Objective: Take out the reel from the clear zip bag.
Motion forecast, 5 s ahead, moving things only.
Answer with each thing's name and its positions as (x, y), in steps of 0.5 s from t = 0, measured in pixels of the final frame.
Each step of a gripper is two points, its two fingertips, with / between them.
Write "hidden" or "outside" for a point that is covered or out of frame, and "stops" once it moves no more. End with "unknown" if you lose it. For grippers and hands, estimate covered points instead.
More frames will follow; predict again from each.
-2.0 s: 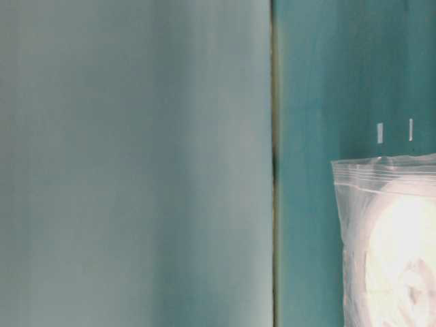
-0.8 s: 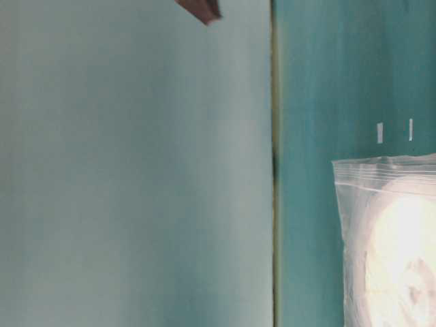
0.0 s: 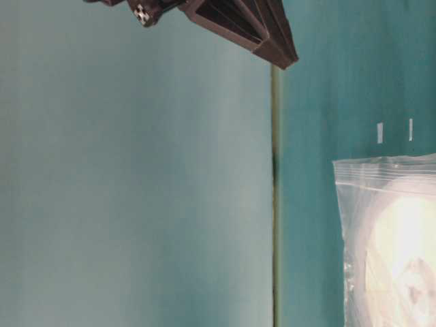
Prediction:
black gripper: (285, 67)/(296, 60) (290, 69)/(300, 61) (290, 69)/(300, 61) (290, 69)/(301, 61) (295, 70)/(306, 62) (322, 88)/(334, 76) (370, 148)/(392, 114) (387, 184)/(410, 146) (390, 197)/(411, 158) (394, 204)/(413, 171) (398, 209)/(415, 186)

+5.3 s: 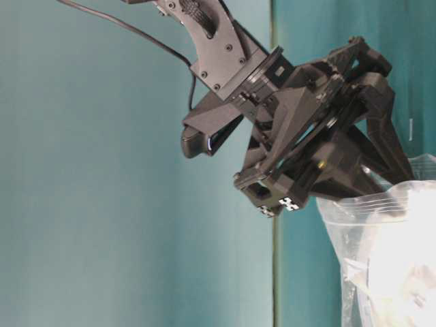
white component reel: (418, 287) (420, 286) (420, 252) (417, 202) (414, 155) (411, 108) (411, 68) (410, 33) (412, 20) stops
clear zip bag: (400, 274) (401, 272) (402, 270) (403, 269) (404, 268) (404, 267) (404, 267) (403, 267) (403, 267) (403, 265) (403, 263)
black gripper: (400, 212)/(417, 196) (404, 206)/(413, 198) (401, 163)/(410, 154) (398, 109)/(407, 100) (396, 62)/(405, 54) (394, 16)/(403, 8) outside outside outside outside outside

